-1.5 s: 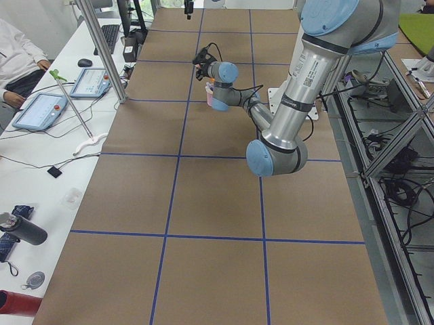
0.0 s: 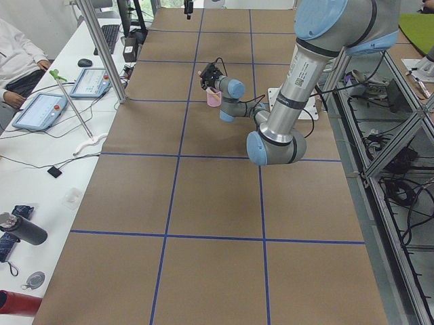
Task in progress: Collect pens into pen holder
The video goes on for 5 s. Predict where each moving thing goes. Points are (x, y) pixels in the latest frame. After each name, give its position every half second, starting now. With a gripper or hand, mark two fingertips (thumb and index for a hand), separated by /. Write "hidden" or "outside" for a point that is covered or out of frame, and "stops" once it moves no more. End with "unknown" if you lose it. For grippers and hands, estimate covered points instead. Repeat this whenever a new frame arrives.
orange pen: (209, 85) (211, 89) (213, 92) stops
robot's left gripper: (201, 76)/(203, 74) (200, 78)/(205, 72) (198, 81)/(208, 69) (193, 93)/(202, 80) (178, 113)/(187, 100) (169, 155)/(181, 140) (164, 190)/(177, 173) (166, 228)/(180, 206) (174, 259)/(188, 235) (175, 259)/(185, 234) (179, 253)/(187, 227)
robot's right gripper: (189, 21)/(186, 16) (189, 21)/(186, 16) (188, 20)/(186, 15) (187, 17)/(186, 12) (194, 13)/(193, 7) (205, 9)/(204, 4) (213, 8)/(213, 2) stops

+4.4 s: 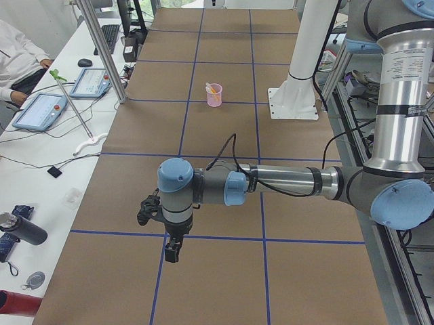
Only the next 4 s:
human hand on the left: (29, 96)/(26, 102) (30, 95)/(27, 100) (31, 94)/(28, 100) (31, 94)/(28, 100) (31, 94)/(28, 100) (31, 94)/(28, 100) (36, 87)/(35, 91) (43, 76)/(44, 80) (49, 69)/(51, 72)
robot's left gripper: (175, 260)/(185, 235) (179, 253)/(187, 228) (185, 258)/(191, 232) (186, 257)/(191, 231) stops

